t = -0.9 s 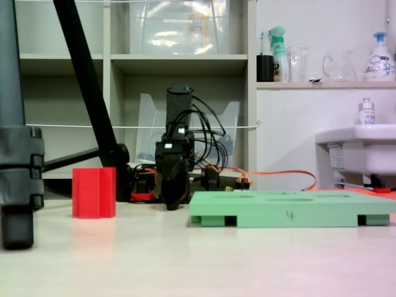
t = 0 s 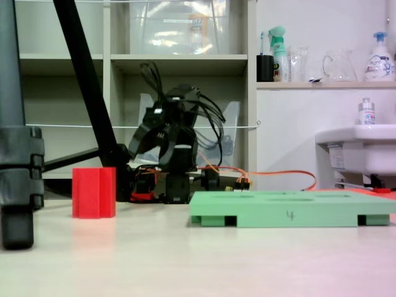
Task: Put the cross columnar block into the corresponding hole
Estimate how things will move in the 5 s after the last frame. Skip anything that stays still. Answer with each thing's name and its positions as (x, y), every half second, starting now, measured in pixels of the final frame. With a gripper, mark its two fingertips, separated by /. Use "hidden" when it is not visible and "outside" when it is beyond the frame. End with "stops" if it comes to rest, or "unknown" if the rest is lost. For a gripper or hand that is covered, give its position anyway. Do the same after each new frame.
red cross-shaped block: (94, 192) (94, 192) (94, 192) (94, 192) (92, 192) (107, 174) (180, 157) (253, 160) (277, 162) stops
black robot gripper: (131, 159)/(162, 166) (105, 129)/(146, 140) (79, 152)/(129, 168) (67, 172)/(118, 187) (67, 176)/(117, 189) (90, 157)/(136, 166) (159, 143)/(205, 150) (229, 152)/(273, 150) (251, 156)/(296, 150) stops

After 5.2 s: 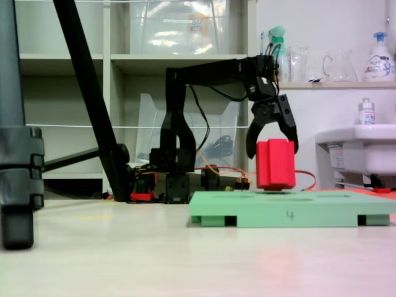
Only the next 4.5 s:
red cross-shaped block: (275, 165) (276, 169) (276, 172) (276, 172) (276, 171) (276, 188) (275, 191) stops
black robot gripper: (251, 157)/(295, 153) (252, 161)/(296, 157) (253, 164)/(297, 161) (253, 164)/(297, 161) (252, 163)/(296, 159) (253, 177)/(298, 174) (248, 152)/(297, 148) (220, 123)/(223, 121) (170, 197)/(174, 197) (169, 209)/(173, 209)

